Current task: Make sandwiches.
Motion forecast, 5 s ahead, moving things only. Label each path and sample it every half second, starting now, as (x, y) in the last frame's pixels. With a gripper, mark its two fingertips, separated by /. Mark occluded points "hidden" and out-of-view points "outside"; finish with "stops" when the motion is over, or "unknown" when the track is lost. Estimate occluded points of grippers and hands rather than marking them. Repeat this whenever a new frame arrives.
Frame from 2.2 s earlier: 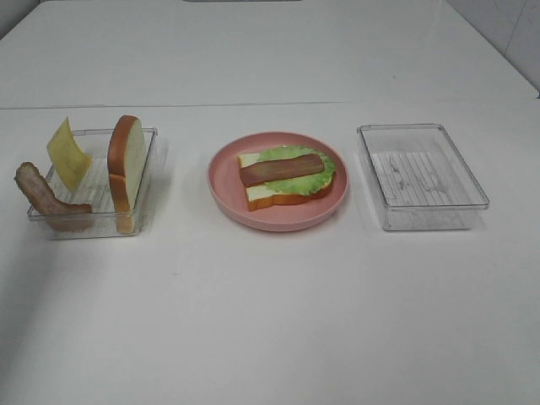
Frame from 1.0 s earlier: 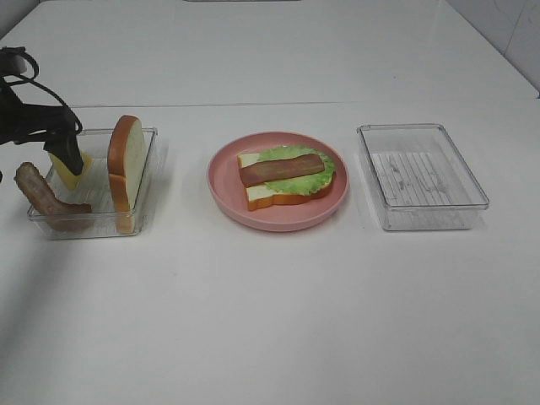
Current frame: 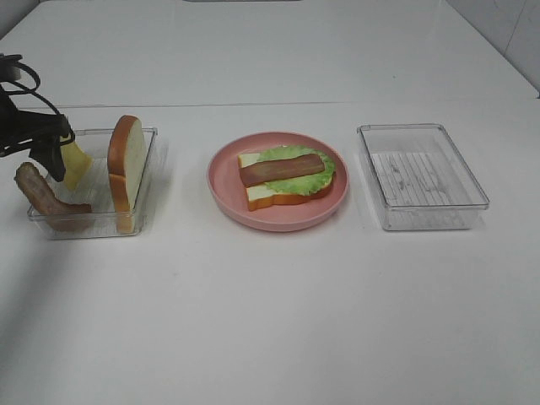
bacon strip: (49, 202) (49, 202) (43, 188) (36, 122) (99, 65) (207, 34) (271, 99) (320, 154) (303, 169) (295, 176) (292, 176)
black robot gripper: (0, 186)/(61, 181) (21, 184)/(33, 181) (20, 166)/(27, 165) (14, 94)/(21, 93) outside outside outside (309, 128)/(317, 124) (286, 154)/(294, 151) (251, 135)/(275, 135) (209, 88)/(259, 91)

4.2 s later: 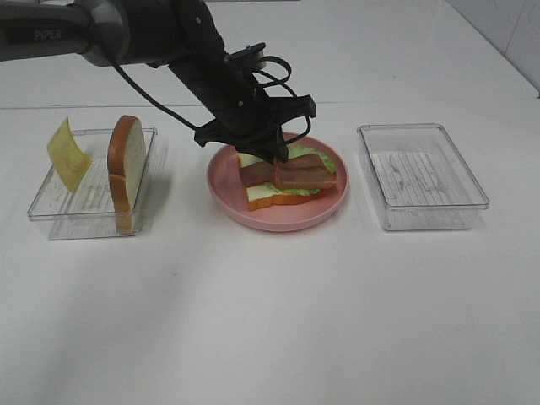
yellow cheese slice: (68, 156) (68, 156) (68, 156) (68, 156) (68, 156) (68, 156) (68, 156) (68, 156) (68, 156) (66, 151) (63, 126)
black robot gripper: (277, 164)/(285, 161) (235, 116)/(269, 117) (192, 68)/(252, 74) (128, 32)/(210, 39) (3, 41)/(88, 41) (2, 70)/(62, 68) (14, 132)/(89, 133) (25, 155)/(100, 157) (38, 155)/(86, 155) (47, 150)/(68, 150) (50, 125)/(57, 125)

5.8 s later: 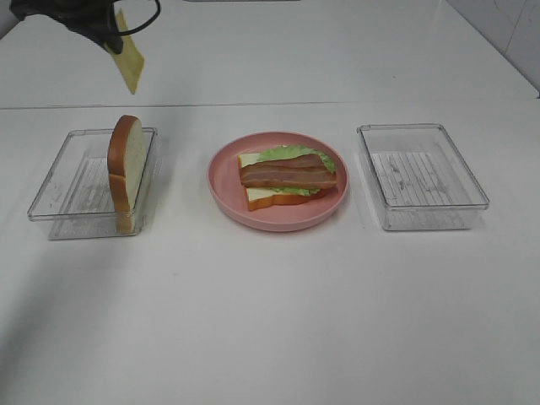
yellow cheese slice: (124, 53) (229, 35) (280, 65) (294, 117) (289, 150) (278, 161) stops
black robot gripper: (113, 52)/(120, 52) (218, 32)/(225, 29) (271, 62)/(278, 59) (287, 116)/(294, 112) (278, 150)/(285, 146) (251, 161)/(284, 153) (225, 117)/(290, 110) (193, 49)/(267, 47) (136, 32)/(218, 33) (104, 77)/(185, 79) (107, 116)/(184, 117)

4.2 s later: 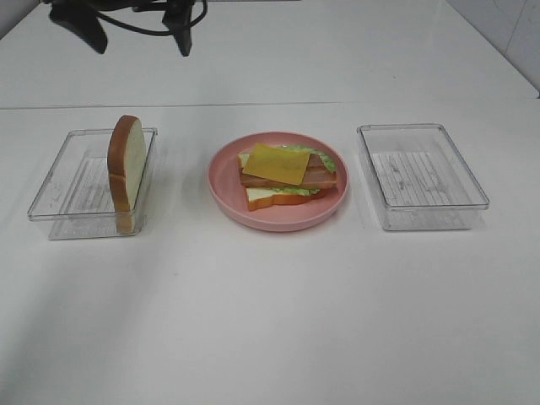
white bread slice: (127, 173) (127, 173) (127, 173) (124, 161) (119, 131) (114, 101) (176, 121) (238, 141) (279, 159) (272, 165) (271, 166)
black robot gripper: (102, 53)/(186, 57) (105, 92)/(184, 94) (109, 132)/(183, 132) (110, 141)/(174, 141) (108, 105)/(154, 107) (106, 69)/(133, 73) (164, 94)/(189, 93) (221, 118)/(244, 112) (260, 141)/(288, 131) (199, 118)/(260, 109) (148, 63)/(223, 63)

